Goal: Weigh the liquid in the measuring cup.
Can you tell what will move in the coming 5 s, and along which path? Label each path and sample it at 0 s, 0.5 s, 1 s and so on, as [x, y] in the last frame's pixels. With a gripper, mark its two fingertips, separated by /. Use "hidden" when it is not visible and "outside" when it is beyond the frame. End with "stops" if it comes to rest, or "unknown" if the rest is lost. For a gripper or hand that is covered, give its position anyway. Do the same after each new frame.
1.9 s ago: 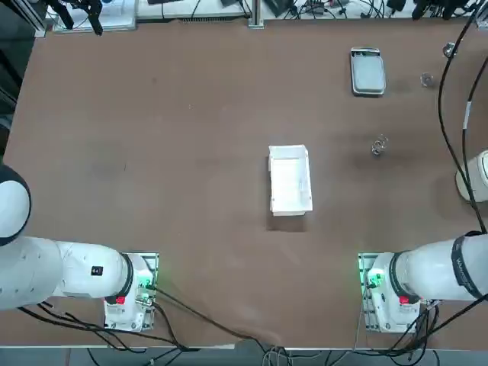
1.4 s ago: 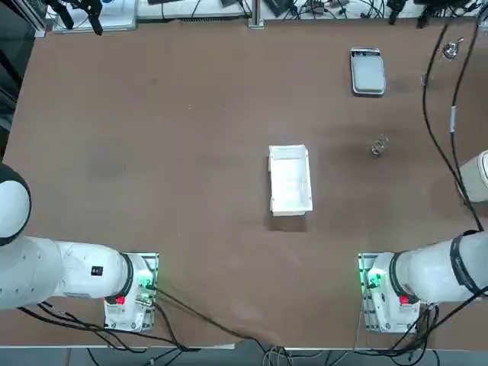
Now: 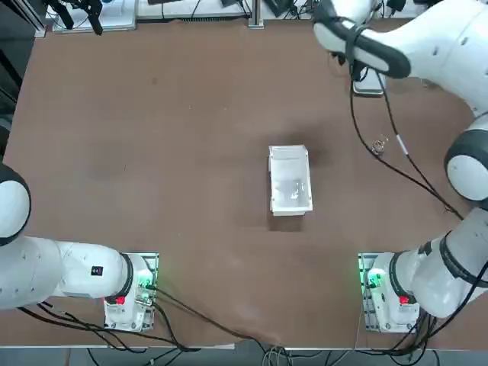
right gripper: [357, 80]/[379, 70] [349, 99]/[370, 87] [347, 117]/[367, 102] [352, 130]/[370, 115] [359, 142]/[375, 126] [366, 148]/[380, 131] [374, 153]/[385, 136] [377, 155]/[387, 138] [379, 155]/[386, 139] stops

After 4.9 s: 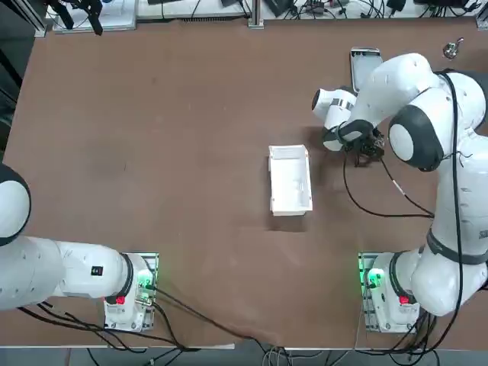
small clear glass measuring cup: [379, 146] [380, 140] [380, 136] hidden hidden hidden hidden hidden hidden hidden hidden
right gripper: [380, 153]/[384, 142] [381, 147]/[384, 136] [381, 136]/[385, 125] [376, 109]/[382, 102] [371, 81]/[380, 79] [366, 61]/[378, 61] [365, 63]/[376, 63] [362, 63]/[379, 63] [360, 56]/[380, 56] [358, 46]/[380, 46] [357, 37]/[380, 37]

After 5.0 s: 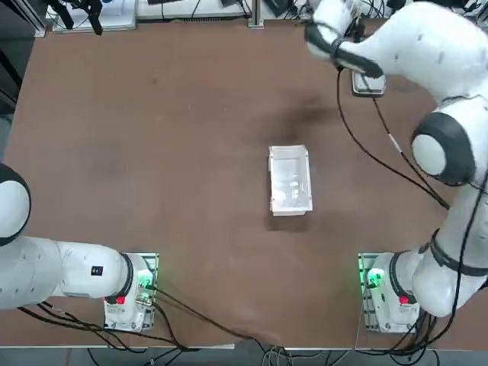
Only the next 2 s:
right gripper: [357, 37]/[380, 37] [372, 32]/[398, 28] [388, 28]/[416, 20] [403, 21]/[433, 17] [418, 17]/[448, 16]

